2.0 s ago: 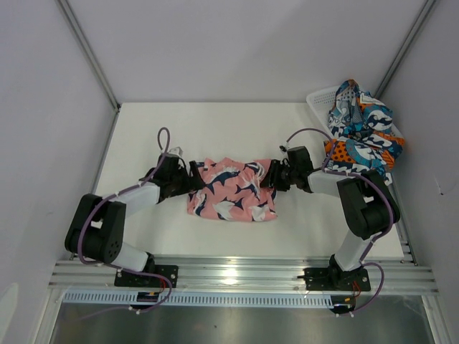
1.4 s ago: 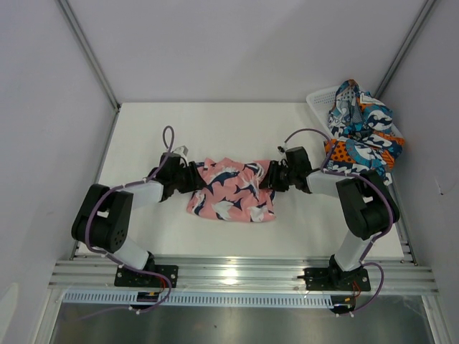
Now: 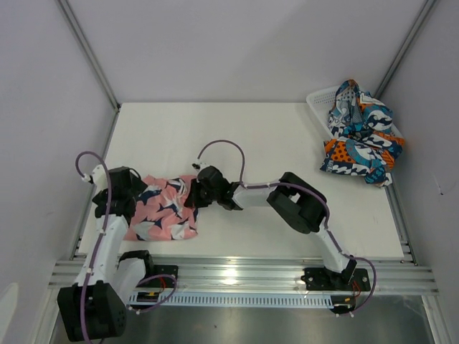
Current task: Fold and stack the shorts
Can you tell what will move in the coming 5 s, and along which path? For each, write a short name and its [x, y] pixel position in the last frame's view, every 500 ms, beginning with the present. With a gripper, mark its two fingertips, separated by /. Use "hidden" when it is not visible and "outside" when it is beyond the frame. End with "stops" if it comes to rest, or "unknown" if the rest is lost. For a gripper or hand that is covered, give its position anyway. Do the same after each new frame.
pink shark-print shorts: [156, 209] [145, 212] [135, 214] stops
blue and orange patterned shorts: [361, 137] [361, 137] [361, 137] [361, 137] [361, 137] [361, 137] [361, 137] [364, 126] [324, 132] [245, 161] [234, 183]
robot's left gripper: [119, 205]/[136, 186] [116, 191]/[134, 171] [122, 186]/[141, 168] [162, 182]/[182, 172] [170, 180]/[191, 173] [176, 182]/[197, 178] [177, 185]/[199, 182] [180, 185]/[202, 184] [178, 184]/[201, 182] [171, 177]/[193, 174] [160, 181]/[183, 174]
robot's right gripper: [186, 205]/[186, 205] [167, 212]/[168, 212] [179, 197]/[197, 195] [278, 141]/[301, 150] [348, 110]/[366, 126] [354, 118]/[372, 129] [368, 126]/[372, 128] [376, 95]/[376, 95] [355, 25]/[355, 25] [248, 120]/[248, 120] [243, 161]/[258, 151]

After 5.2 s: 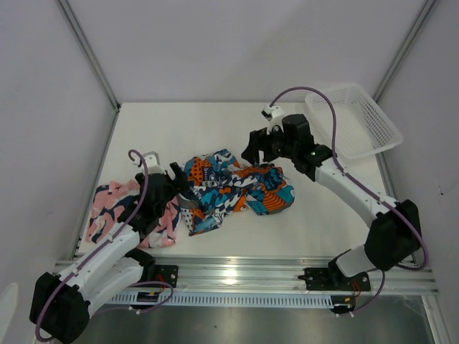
blue and orange patterned shorts: [232, 189] [232, 189] [232, 189] [235, 179] [238, 169] [238, 162] [230, 161] [222, 159] [219, 158] [225, 155] [238, 149]
robot's left gripper: [162, 180]/[184, 174] [177, 181]/[199, 178] [179, 182]/[200, 180] [201, 197]/[201, 197] [202, 184]/[202, 184] [159, 155]/[159, 155] [154, 132]/[171, 119] [181, 166]/[201, 159] [177, 178]/[197, 171] [176, 180]/[197, 174] [208, 180]/[228, 184]
robot's right gripper: [243, 155]/[258, 148] [227, 159]/[241, 155] [219, 164]/[231, 158] [230, 156]/[230, 156] [262, 102]/[264, 102] [264, 129]/[278, 128] [270, 154]/[284, 156] [272, 178]/[284, 186] [269, 168]/[274, 180] [272, 172]/[272, 172] [276, 110]/[276, 110]

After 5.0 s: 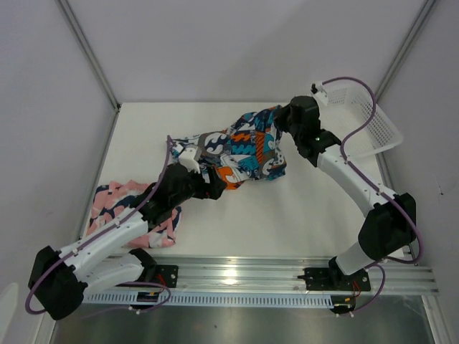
blue and orange patterned shorts: [237, 149] [254, 146] [262, 134] [262, 134] [262, 134] [262, 134] [262, 134] [267, 137] [264, 144] [259, 154] [246, 167]
robot's left gripper: [205, 180]/[226, 183] [240, 178]/[260, 188] [244, 181]/[264, 192] [241, 187]/[261, 197] [242, 205]/[260, 214] [240, 202]/[256, 208] [247, 204]/[255, 207] [246, 197]/[246, 197] [185, 131]/[185, 131] [141, 125]/[141, 125] [159, 109]/[159, 109]
robot's right gripper: [276, 113]/[276, 113] [276, 90]/[276, 90] [281, 73]/[281, 73] [276, 75]/[276, 75] [276, 74]/[276, 74] [276, 75]/[276, 75] [277, 75]/[277, 75] [299, 79]/[299, 79] [342, 86]/[342, 86] [382, 112]/[382, 112] [329, 103]/[329, 103]

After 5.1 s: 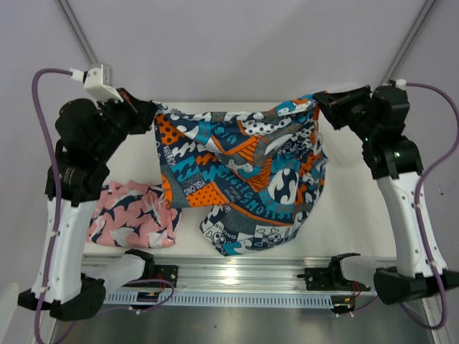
blue and orange patterned shorts: [242, 171] [215, 113] [231, 155] [245, 191] [251, 194] [246, 167] [246, 167] [246, 166] [246, 166] [244, 166] [234, 167]
robot's left gripper: [156, 103]/[156, 103] [122, 88]/[122, 88] [85, 114]/[85, 114] [166, 104]/[166, 104] [176, 134]/[176, 134] [161, 127]/[177, 114] [187, 128]/[207, 120] [262, 193]/[282, 202] [281, 219]/[297, 230] [287, 230]/[288, 230] [246, 244]/[246, 244]
robot's right gripper: [317, 95]/[317, 95] [323, 66]/[323, 66] [370, 101]/[370, 101] [310, 114]/[310, 114] [288, 127]/[288, 127] [267, 84]/[275, 102] [290, 115]/[301, 122] [312, 140]/[323, 146] [319, 142]/[330, 149] [322, 143]/[332, 150] [316, 146]/[325, 152]

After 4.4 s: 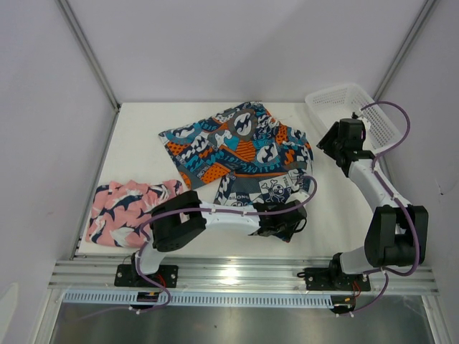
blue and orange patterned shorts: [246, 166] [236, 167] [232, 170] [230, 172] [229, 172] [237, 174] [249, 172] [252, 169] [250, 160] [250, 154] [252, 153]
robot's left gripper: [286, 226]/[292, 230] [256, 242]/[256, 242] [236, 244]/[236, 244] [228, 245]/[228, 245] [224, 246]/[224, 246] [227, 250]/[227, 250] [245, 238]/[245, 238] [212, 180]/[212, 180] [203, 141]/[203, 141] [201, 111]/[201, 111] [197, 101]/[197, 101]
robot's right gripper: [321, 143]/[331, 150] [319, 145]/[327, 151] [301, 159]/[309, 165] [293, 164]/[301, 171] [290, 167]/[294, 172] [303, 171]/[303, 171] [323, 178]/[323, 178] [329, 159]/[329, 159] [324, 133]/[324, 133] [317, 121]/[317, 121] [310, 115]/[310, 115]

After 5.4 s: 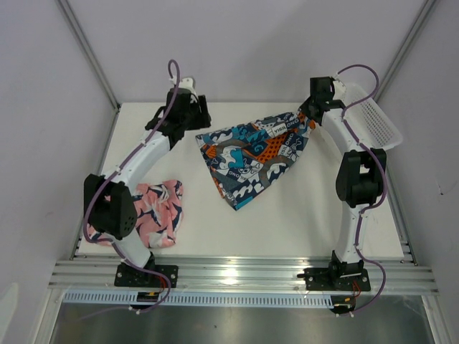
blue and orange patterned shorts: [255, 154] [255, 154] [255, 154] [255, 154] [255, 154] [255, 154] [255, 154] [253, 152] [251, 150] [247, 143] [245, 137]
robot's left gripper: [195, 120]/[210, 118] [201, 146]/[221, 148] [208, 149]/[225, 153] [208, 153]/[223, 155] [208, 159]/[222, 159] [211, 159]/[219, 158] [214, 151]/[214, 151] [210, 153]/[210, 153] [200, 135]/[200, 135] [194, 121]/[194, 121] [190, 112]/[190, 112]
robot's right gripper: [306, 111]/[306, 111] [304, 111]/[304, 111] [303, 111]/[303, 111] [302, 112]/[302, 112] [303, 112]/[303, 112] [302, 111]/[302, 111] [302, 111]/[302, 111] [303, 111]/[303, 111] [306, 111]/[306, 111] [300, 107]/[300, 107] [292, 89]/[297, 102]

